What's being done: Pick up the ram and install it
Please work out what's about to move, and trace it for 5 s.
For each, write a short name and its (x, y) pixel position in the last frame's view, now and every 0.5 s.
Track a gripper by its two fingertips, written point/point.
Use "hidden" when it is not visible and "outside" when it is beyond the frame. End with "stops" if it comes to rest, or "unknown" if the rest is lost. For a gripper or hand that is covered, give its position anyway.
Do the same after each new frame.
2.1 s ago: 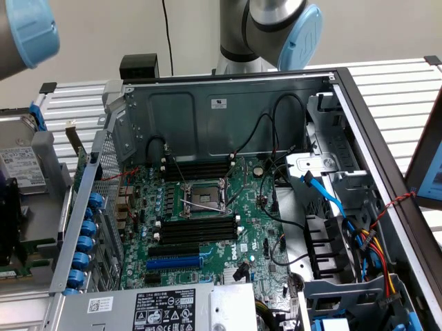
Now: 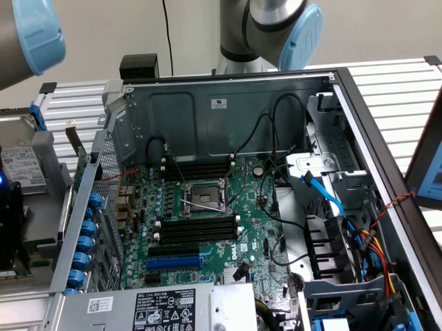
green RAM stick: (11, 269) (11, 269) (11, 269) (11, 269) (11, 269) (10, 267) (7, 261) (3, 253) (2, 244) (1, 234) (0, 224)
black robot gripper: (26, 272)/(29, 259) (26, 270)/(28, 260) (26, 268)/(28, 261) (26, 266)/(27, 263) (26, 266)/(27, 263) (26, 265)/(26, 262) (22, 259)/(22, 255) (17, 251)/(18, 248) (11, 242)/(12, 238) (6, 232)/(7, 228) (3, 226)/(3, 223)

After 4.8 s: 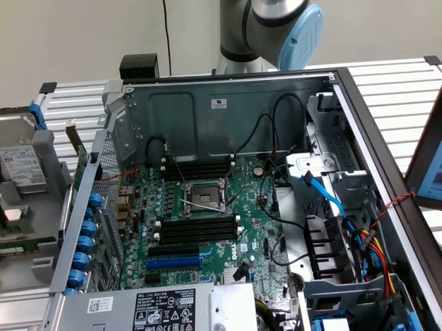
green RAM stick: (0, 228) (0, 217) (0, 206) (0, 197) (0, 190) hidden hidden hidden hidden hidden hidden

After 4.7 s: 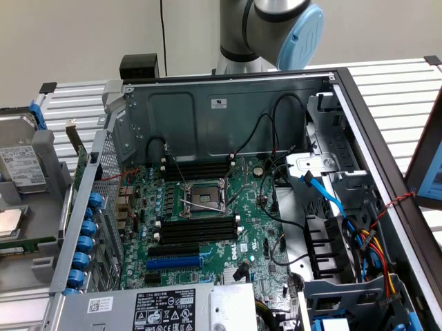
green RAM stick: hidden hidden hidden hidden hidden (0, 158) (0, 158) (0, 158) (0, 158) (8, 159) (21, 159)
black robot gripper: outside outside outside outside outside outside outside outside (12, 156)/(13, 152) (21, 156)/(22, 152) (36, 157)/(37, 152)

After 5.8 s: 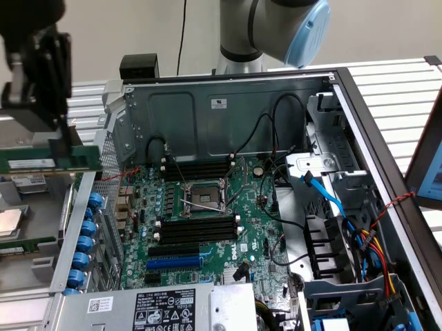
green RAM stick: (46, 160) (63, 161) (80, 162) (97, 163) (111, 160) (123, 156) (136, 152) (148, 148) (159, 142) (169, 136) (180, 130)
black robot gripper: (61, 157)/(62, 153) (79, 158)/(80, 154) (97, 159)/(98, 155) (114, 159)/(115, 155) (127, 156)/(128, 152) (140, 152)/(140, 148) (153, 148)/(153, 144) (165, 144)/(165, 140) (176, 139)/(176, 135) (185, 133)/(185, 129) (197, 127)/(197, 123)

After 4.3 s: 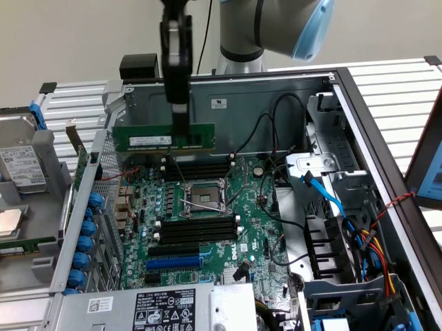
green RAM stick: (164, 138) (176, 132) (182, 126) (185, 119) (185, 118) (185, 117) (186, 117) (186, 115) stops
black robot gripper: (181, 135)/(181, 131) (192, 129)/(192, 125) (199, 123)/(199, 119) (202, 116)/(202, 112) (202, 115)/(202, 112) (202, 115)/(202, 111) (202, 114)/(202, 111) stops

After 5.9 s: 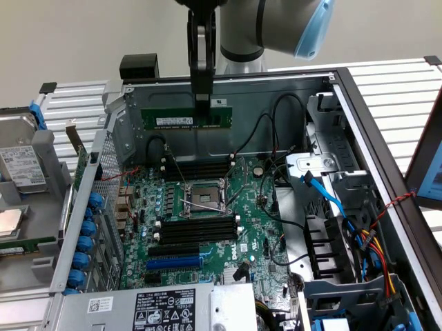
green RAM stick: (186, 119) (188, 125) (189, 132) (191, 139) (192, 145) (194, 151) (195, 161) (196, 168) (197, 174) (198, 180) (199, 186)
black robot gripper: (203, 116)/(203, 112) (204, 123)/(204, 120) (205, 130)/(205, 127) (206, 138)/(206, 134) (207, 143)/(207, 140) (208, 150)/(208, 147) (209, 159)/(209, 156) (210, 166)/(210, 163) (210, 173)/(210, 169) (211, 179)/(211, 175) (212, 185)/(212, 182)

